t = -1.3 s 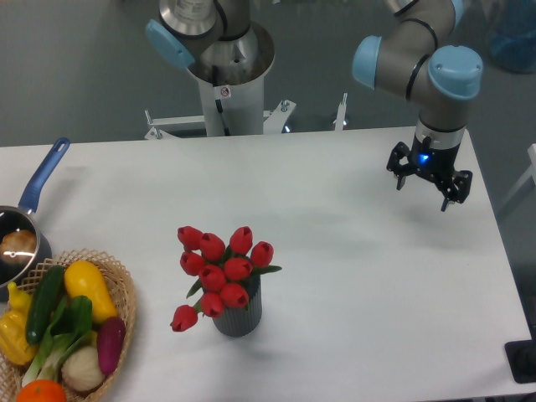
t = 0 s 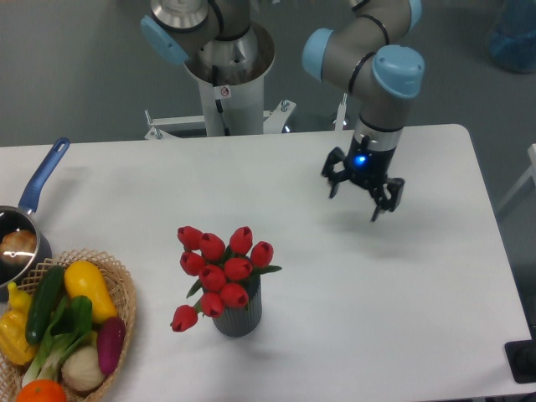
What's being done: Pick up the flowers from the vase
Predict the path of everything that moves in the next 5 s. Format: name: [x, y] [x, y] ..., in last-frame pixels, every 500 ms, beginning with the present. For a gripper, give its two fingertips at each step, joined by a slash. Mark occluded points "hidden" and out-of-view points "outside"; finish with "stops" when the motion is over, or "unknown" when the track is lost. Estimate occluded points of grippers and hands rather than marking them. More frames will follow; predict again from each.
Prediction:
red tulip bouquet: [223, 274] [223, 274] [223, 274] [222, 274] [218, 273] [210, 271] [210, 273] [224, 270] [240, 240] [290, 224] [367, 217]
gripper: [377, 213]/[338, 192] [304, 249]/[266, 220] [270, 257]/[232, 222] [254, 277]/[218, 238] [250, 278]/[214, 239] [229, 280]/[198, 243] [220, 267]/[218, 265] [229, 259]/[227, 258] [235, 233]/[234, 232] [258, 200]/[257, 199] [356, 202]/[354, 201]

